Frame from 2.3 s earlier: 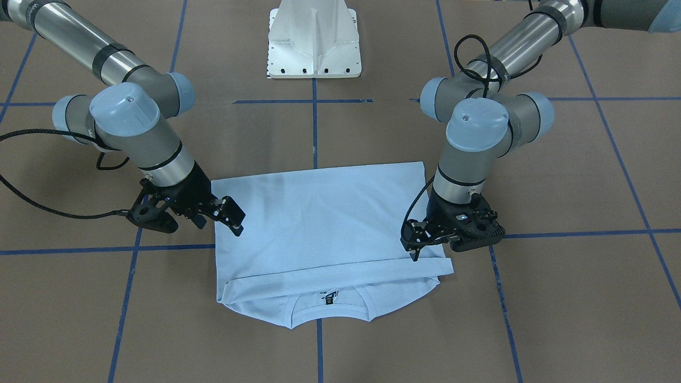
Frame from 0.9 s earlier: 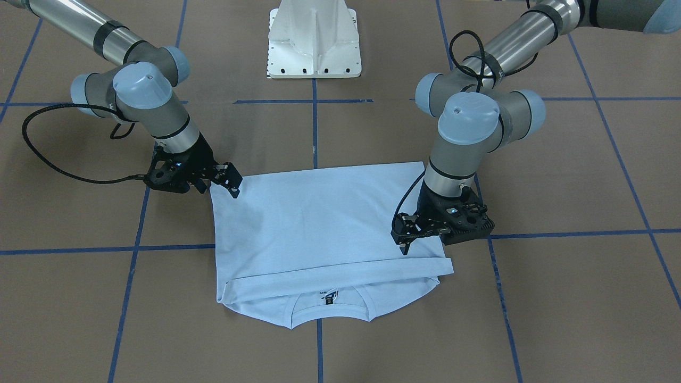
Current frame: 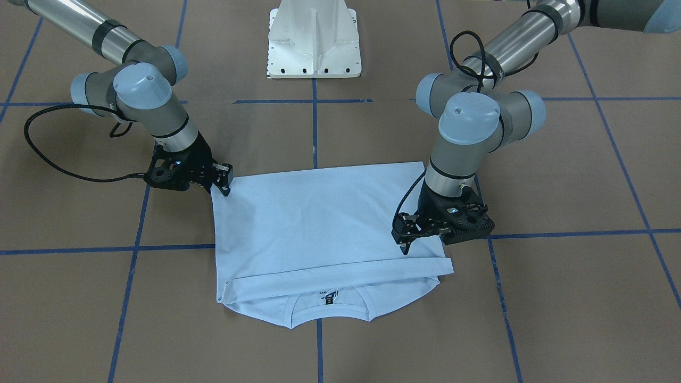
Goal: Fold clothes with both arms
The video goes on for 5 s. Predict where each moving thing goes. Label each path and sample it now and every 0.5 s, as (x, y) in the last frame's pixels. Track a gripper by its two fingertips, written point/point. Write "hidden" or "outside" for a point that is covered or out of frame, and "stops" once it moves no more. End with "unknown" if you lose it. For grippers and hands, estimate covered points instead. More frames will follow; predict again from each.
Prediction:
light blue T-shirt: (328, 240) (302, 221) (277, 202) (262, 171) (247, 140) (243, 131) stops
robot's left gripper: (443, 245)/(404, 252) (441, 244)/(403, 252) (440, 244)/(402, 251) (437, 241)/(399, 249) (430, 237)/(391, 243) (404, 206)/(366, 208) (373, 144)/(339, 149) (365, 128)/(336, 139) (365, 128)/(338, 140) (361, 126)/(336, 137) (361, 133)/(341, 142)
robot's right gripper: (229, 194)/(211, 192) (212, 184)/(211, 184) (188, 133)/(187, 133) (198, 65)/(197, 65) (212, 40)/(200, 41) (215, 56)/(186, 59) (206, 81)/(175, 86) (209, 92)/(178, 99) stops

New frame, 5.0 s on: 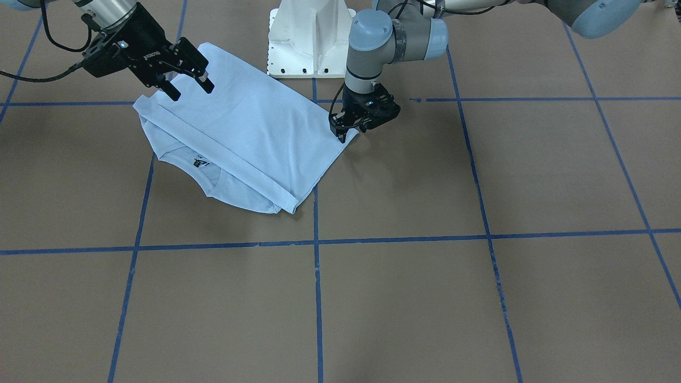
light blue T-shirt: (243, 131) (244, 133) (246, 135) (255, 146) (274, 169) (294, 192) (303, 208) (305, 218) stops
robot's left gripper: (361, 133)/(341, 142) (352, 139)/(350, 140) (353, 140)/(352, 141) (365, 163)/(364, 164) (386, 212)/(385, 213) (386, 252)/(385, 253) (379, 298)/(378, 298) (373, 313)/(372, 313) (376, 317)/(365, 318) (400, 309)/(359, 311) (427, 263)/(384, 261)
robot's right gripper: (211, 92)/(180, 99) (211, 93)/(180, 100) (212, 96)/(181, 103) (215, 96)/(184, 103) (222, 96)/(190, 104) (224, 99)/(193, 107) (225, 99)/(194, 107) (226, 101)/(195, 108) (228, 111)/(196, 117) (247, 119)/(212, 124) (281, 126)/(243, 133)

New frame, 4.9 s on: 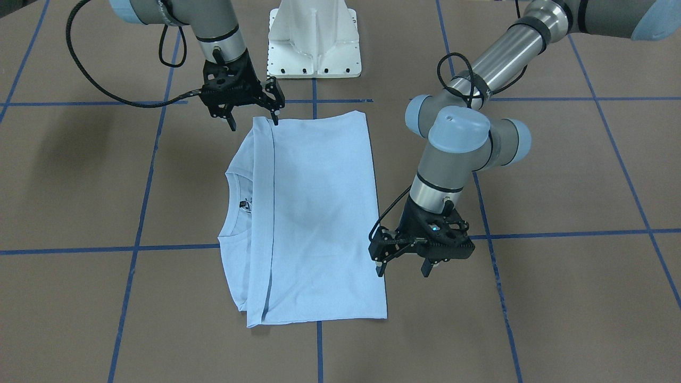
robot's left gripper: (421, 277)/(379, 276) (429, 247)/(387, 244) (425, 244)/(383, 241) (421, 242)/(380, 239) (421, 242)/(380, 239) (420, 241)/(379, 239) (418, 240)/(377, 237) (415, 238)/(374, 236) (414, 239)/(374, 237) (413, 240)/(373, 237) (404, 229)/(365, 224)
robot's right gripper: (275, 124)/(236, 130) (290, 130)/(254, 139) (289, 130)/(260, 141) (283, 134)/(262, 143) (279, 134)/(267, 140) (274, 134)/(266, 138) (267, 137)/(267, 137) (253, 145)/(253, 145) (232, 138)/(232, 138) (227, 136)/(226, 136) (241, 138)/(214, 146)

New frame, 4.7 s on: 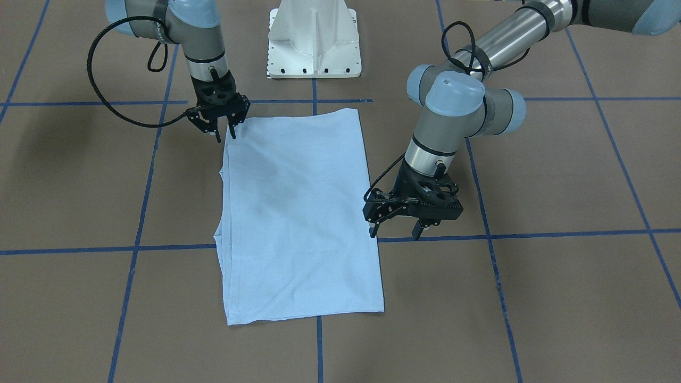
robot's left gripper: (412, 239)/(372, 236) (392, 206)/(356, 202) (381, 145)/(348, 146) (377, 115)/(347, 121) (372, 106)/(343, 114) (369, 111)/(341, 119) (363, 112)/(340, 119) (360, 115)/(340, 121) (350, 117)/(345, 118) (345, 110)/(344, 110) (343, 105)/(342, 105)
robot's right gripper: (232, 138)/(220, 142) (243, 135)/(207, 145) (246, 126)/(208, 134) (248, 118)/(209, 125) (248, 119)/(210, 125) (248, 119)/(209, 125) (248, 120)/(209, 125) (247, 120)/(209, 125) (247, 120)/(209, 125) (260, 114)/(225, 112) (268, 117)/(238, 106)

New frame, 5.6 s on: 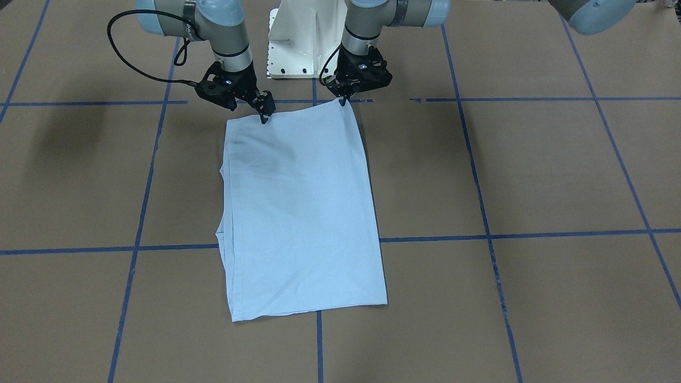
light blue T-shirt: (300, 213) (300, 213) (300, 213) (300, 212) (300, 211) (299, 209) (302, 200) (308, 184) (314, 168) (317, 174) (319, 187)
robot's left gripper: (343, 105)/(342, 106) (342, 105)/(341, 106) (342, 106)/(341, 106) (342, 106)/(341, 106) (342, 106)/(340, 106) (341, 105)/(340, 105) (343, 94)/(342, 95) (346, 59)/(345, 59) (358, 59)/(356, 59) (365, 85)/(364, 85) (365, 130)/(364, 130)
robot's right gripper: (264, 122)/(235, 111) (261, 124)/(232, 112) (261, 126)/(233, 114) (261, 127)/(233, 115) (252, 124)/(246, 121) (258, 122)/(256, 121) (263, 113)/(261, 112) (267, 84)/(265, 83) (274, 76)/(273, 76) (269, 116)/(267, 116) (260, 163)/(258, 162)

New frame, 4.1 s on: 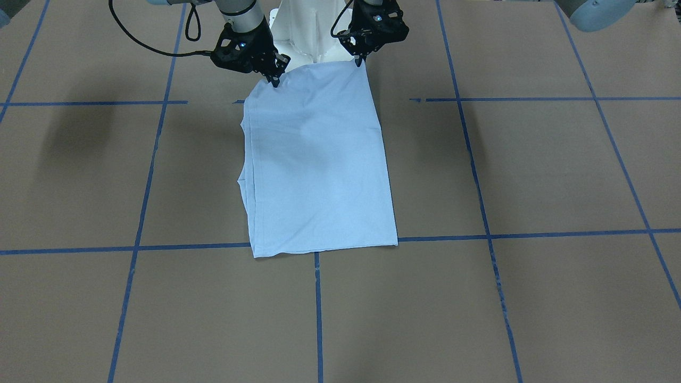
light blue T-shirt: (316, 164) (318, 178) (319, 191) (320, 204) (321, 208) stops
robot's left gripper: (360, 66)/(358, 66) (366, 96)/(365, 96) (366, 146)/(364, 146) (384, 215)/(383, 215) (401, 245)/(380, 251) (426, 241)/(386, 245) (447, 240)/(406, 241) (448, 240)/(407, 240) (445, 238)/(405, 239) (460, 230)/(419, 228) (625, 234)/(576, 226)
robot's right gripper: (276, 85)/(274, 85) (265, 131)/(264, 130) (261, 173)/(259, 172) (274, 211)/(273, 210) (274, 246)/(252, 236) (277, 246)/(240, 232) (283, 225)/(245, 215) (274, 225)/(236, 217) (247, 247)/(208, 239) (216, 266)/(172, 258) (81, 265)/(28, 266)

